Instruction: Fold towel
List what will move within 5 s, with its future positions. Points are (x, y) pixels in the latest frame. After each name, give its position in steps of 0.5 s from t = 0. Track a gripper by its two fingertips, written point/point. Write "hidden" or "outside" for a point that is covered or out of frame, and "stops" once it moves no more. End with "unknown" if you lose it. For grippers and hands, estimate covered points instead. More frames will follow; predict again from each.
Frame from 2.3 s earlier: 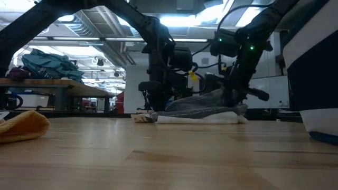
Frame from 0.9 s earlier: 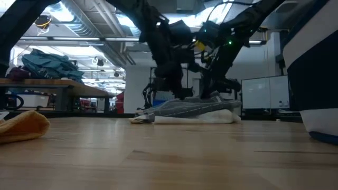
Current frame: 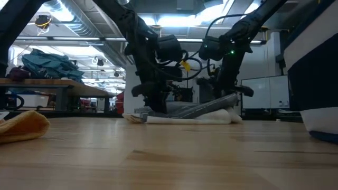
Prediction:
gray checked towel: (188, 108) (187, 108) (186, 108) (186, 108) (186, 108) (196, 108) (214, 108) (221, 108) stops
cream towel: (190, 118) (188, 118) (187, 118) (187, 118) (187, 118) (198, 118) (215, 118) (222, 118) stops
robot's left gripper: (161, 127)/(161, 127) (165, 121)/(165, 121) (162, 67)/(162, 67) (120, 28)/(120, 28) (76, 29)/(76, 29) (80, 28)/(80, 28) (71, 41)/(71, 41) (75, 41)/(75, 41) (62, 42)/(57, 38) (0, 7)/outside outside
robot's right gripper: (217, 110)/(217, 110) (217, 109)/(217, 109) (202, 89)/(202, 89) (188, 69)/(188, 69) (172, 78)/(172, 79) (189, 116)/(189, 116) (215, 120)/(215, 120) (200, 85)/(200, 85) (172, 52)/(172, 52) (164, 50)/(168, 60) (144, 11)/(148, 33)

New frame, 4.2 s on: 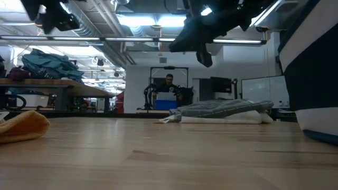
orange towel: (23, 128) (23, 128) (23, 128) (23, 128) (23, 128) (23, 128) (25, 127) (26, 127) (29, 127) (30, 127) (25, 95)
robot's left gripper: (47, 33)/(34, 22) outside outside outside outside outside outside outside outside outside outside
robot's right gripper: (169, 48)/(170, 51) (159, 46)/(164, 60) outside/(145, 23) outside/(138, 16) outside/(138, 22) outside/(138, 22) outside/(140, 26) outside/(140, 26) outside/(140, 26) outside/(140, 25) outside/(138, 19)

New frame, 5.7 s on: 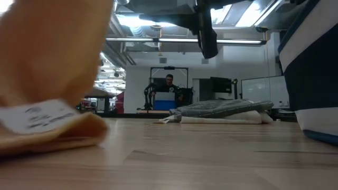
orange towel: (51, 79) (71, 92) (81, 92) (89, 93) (91, 95) (91, 95) (91, 95) (91, 95) (92, 95) (95, 95) (90, 95)
robot's right gripper: outside/(140, 18) outside/(135, 10) outside/(139, 12) (98, 3)/(112, 26) (46, 46)/(69, 60) (64, 84)/(85, 94) (64, 85)/(83, 96) (61, 91)/(79, 102) (65, 103)/(83, 110) (82, 110)/(92, 114) (81, 118)/(83, 119)

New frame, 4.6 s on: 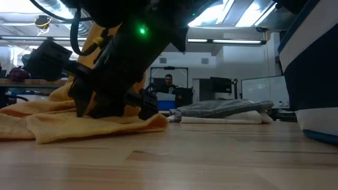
orange towel: (96, 95) (89, 95) (81, 94) (77, 94) (82, 94) (90, 94) (93, 91) (97, 79) (96, 64) (94, 60) (93, 59)
robot's right gripper: (82, 114)/(89, 116) (77, 120)/(81, 122) (28, 107)/(52, 122) (41, 96)/(57, 109) (55, 97)/(67, 106) (72, 119)/(73, 119) (83, 76)/(83, 76) (153, 42)/(153, 42) (181, 14)/(181, 14) outside outside

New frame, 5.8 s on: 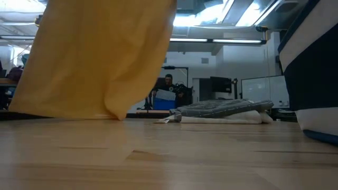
orange towel: (92, 57) (107, 59) (128, 60) (171, 64) (175, 65) (173, 65) (170, 66) (168, 67) (166, 68) (166, 69) (168, 74)
robot's left gripper: outside outside outside outside outside (152, 21)/(153, 25) (177, 12)/(179, 12) (204, 52)/(205, 53) (176, 61)/(176, 61) (155, 54)/(155, 54) (128, 40)/(129, 40)

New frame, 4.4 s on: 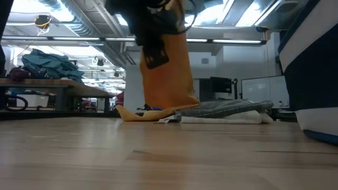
orange towel: (166, 68) (168, 73) (172, 71) (170, 72) (170, 73) (169, 73) (167, 73) (165, 72) (164, 72) (162, 72) (160, 72)
robot's left gripper: (160, 54)/(160, 54) (132, 41)/(132, 41) (128, 37)/(129, 37) (148, 29)/(149, 29) (186, 43)/(196, 37) (207, 69)/(219, 58) (199, 76)/(210, 65) (199, 72)/(208, 59) (197, 70)/(203, 61) (183, 76)/(188, 69) (175, 77)/(181, 70)

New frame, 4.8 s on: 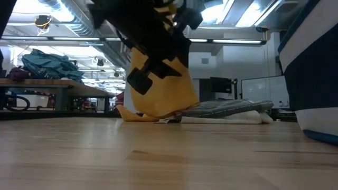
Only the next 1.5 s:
robot's left gripper: (182, 73)/(187, 66) (169, 79)/(176, 72) (198, 75)/(205, 68) (205, 83)/(211, 76)

